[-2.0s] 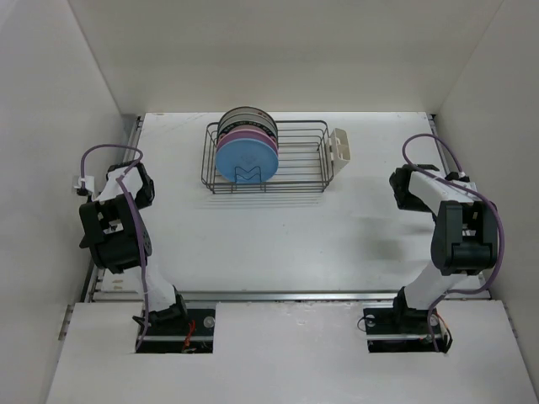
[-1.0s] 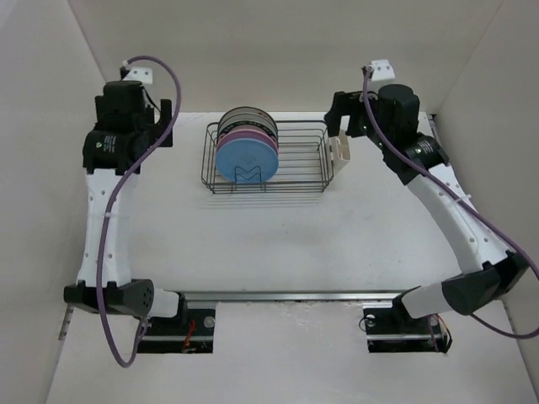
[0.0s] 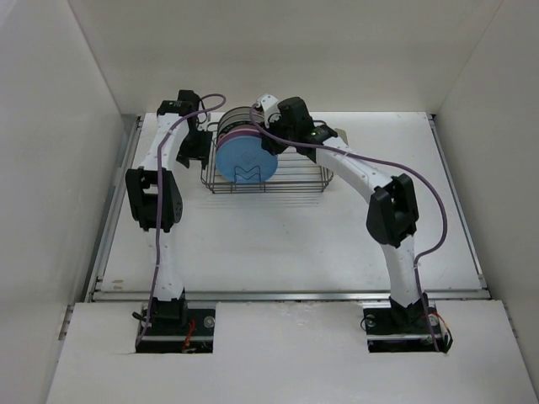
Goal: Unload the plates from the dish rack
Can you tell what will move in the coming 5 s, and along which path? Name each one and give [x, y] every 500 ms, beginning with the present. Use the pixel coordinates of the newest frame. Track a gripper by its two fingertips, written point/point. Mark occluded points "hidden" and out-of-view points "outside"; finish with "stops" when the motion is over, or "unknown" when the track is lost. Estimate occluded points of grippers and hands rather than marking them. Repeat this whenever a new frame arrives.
blue plate: [247, 159] [248, 141] [250, 153] [247, 231] [248, 248] [248, 248] [248, 248] [248, 248] [248, 248] hidden hidden
pink plate: [247, 152] [246, 152] hidden [246, 151] [246, 151] [244, 151] [238, 129] [230, 157] [248, 237] [245, 247] [245, 247]
robot's left gripper: [190, 166]/[204, 168] [202, 167]/[204, 167] [202, 167]/[204, 167] [202, 167]/[203, 167] [201, 167]/[203, 167] [201, 167]/[203, 167] [198, 166]/[200, 166] [197, 166]/[200, 166] [184, 164]/[202, 163] [189, 135]/[206, 137] [208, 125]/[221, 130]
robot's right gripper: [262, 146]/[266, 143] [272, 126]/[274, 124] [277, 126]/[277, 126] [261, 222]/[261, 222] [250, 198]/[266, 182] [259, 145]/[273, 139] [269, 131]/[271, 130] [262, 152]/[263, 151] [271, 232]/[277, 223] [263, 211]/[279, 190] [289, 169]/[312, 157]

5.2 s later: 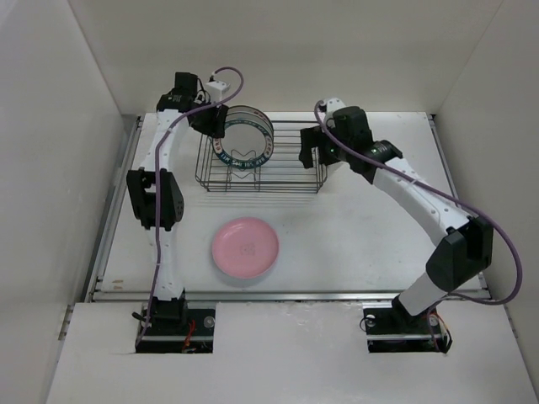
plate with green lettered rim: [243, 145] [243, 141] [242, 129] [248, 126] [287, 181] [317, 231] [314, 232] stops
robot's left gripper: [213, 130]/[224, 135] [217, 135]/[221, 137] [216, 125]/[219, 127] [221, 116]/[224, 117] [267, 162]/[269, 163] [302, 209]/[303, 211] [299, 206]/[303, 210] [297, 206]/[302, 210] [268, 153]/[274, 156] [190, 144]/[201, 143] [188, 159]/[199, 158]
robot's right gripper: [301, 156]/[328, 149] [318, 145]/[345, 146] [318, 148]/[344, 149] [323, 145]/[350, 149] [352, 129]/[381, 140] [359, 147]/[388, 159] [362, 151]/[391, 162] [364, 150]/[394, 162] [343, 150]/[372, 154] [294, 121]/[319, 119] [271, 130]/[290, 128]

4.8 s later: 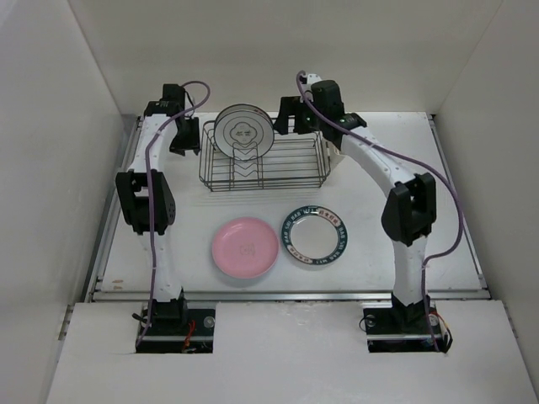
white plate with thin dark lines: [243, 135] [243, 135] [243, 133] [243, 122] [250, 98] [292, 213] [311, 226] [312, 231] stops
robot's left gripper: [186, 154]/[197, 153] [195, 160]/[201, 159] [202, 166]/[203, 166] [206, 167]/[207, 166] [205, 167]/[207, 166] [198, 158]/[205, 156] [187, 150]/[203, 147] [194, 148]/[213, 145] [198, 160]/[215, 157] [199, 161]/[216, 158] [202, 164]/[216, 162]
robot's right gripper: [275, 126]/[297, 123] [267, 133]/[279, 131] [265, 127]/[268, 126] [269, 124]/[269, 124] [277, 95]/[277, 95] [324, 210]/[324, 210] [341, 224]/[341, 224] [336, 223]/[360, 226] [340, 193]/[365, 195] stops

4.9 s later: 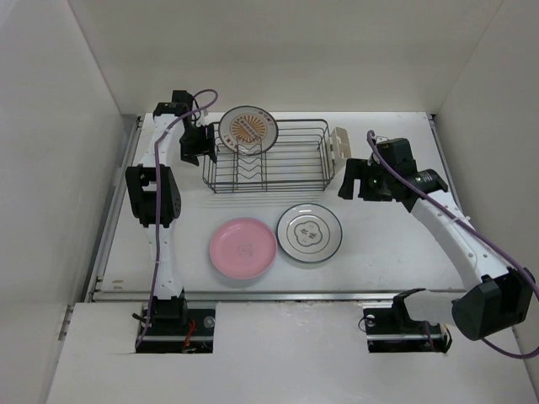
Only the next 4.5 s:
plate with orange sunburst: [248, 130] [248, 130] [248, 130] [244, 119] [254, 89] [288, 169] [306, 227] [309, 233] stops
robot's left gripper: [201, 164]/[216, 162] [209, 164]/[212, 164] [210, 165]/[212, 165] [210, 165]/[212, 165] [210, 165]/[212, 165] [212, 165]/[214, 165] [210, 166]/[216, 165] [202, 155]/[214, 153] [120, 148]/[147, 136] [98, 164]/[133, 148]
robot's right gripper: [339, 193]/[365, 195] [323, 150]/[347, 151] [287, 117]/[308, 114] [260, 125]/[268, 123] [276, 99]/[276, 99] [313, 150]/[314, 150] [331, 232]/[333, 232] [331, 220]/[358, 222] [457, 158]/[487, 186] [483, 168]/[515, 200]

